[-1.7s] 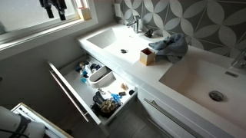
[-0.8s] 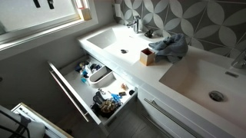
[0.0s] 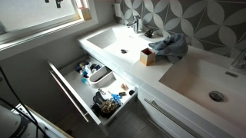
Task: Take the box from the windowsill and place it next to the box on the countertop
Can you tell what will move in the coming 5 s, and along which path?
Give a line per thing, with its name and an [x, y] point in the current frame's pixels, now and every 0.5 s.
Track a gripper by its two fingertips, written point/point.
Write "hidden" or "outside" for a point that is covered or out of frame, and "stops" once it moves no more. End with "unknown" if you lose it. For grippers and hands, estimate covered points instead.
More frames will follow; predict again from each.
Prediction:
larger white and orange box: [85, 14] [85, 14] [85, 14] [85, 14] [85, 14] [85, 14] [85, 14] [85, 13] [85, 12] [89, 10] [96, 6]
gripper: [59, 8]/[49, 3] [61, 8]/[51, 3] [66, 7]/[59, 1] [78, 8]/[72, 2] [83, 11]/[77, 5] [87, 12]/[80, 7] [87, 14]/[83, 10] [87, 11]/[86, 10] [87, 10]/[87, 10] [89, 4]/[88, 4] outside

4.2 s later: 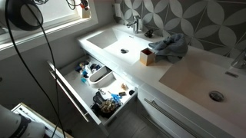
larger white and orange box: [85, 12] [92, 8] [99, 5] [107, 4] [125, 12] [135, 27] [134, 32] [144, 38] [156, 47] [157, 53] [157, 59]
gripper: [87, 10]/[87, 9] [92, 0]/[92, 0] outside outside [126, 6]/[127, 6] [131, 23]/[131, 23] [130, 25]/[130, 25] [139, 30]/[139, 30] [157, 46]/[158, 46] [157, 56]/[158, 55] [155, 59]/[155, 58]

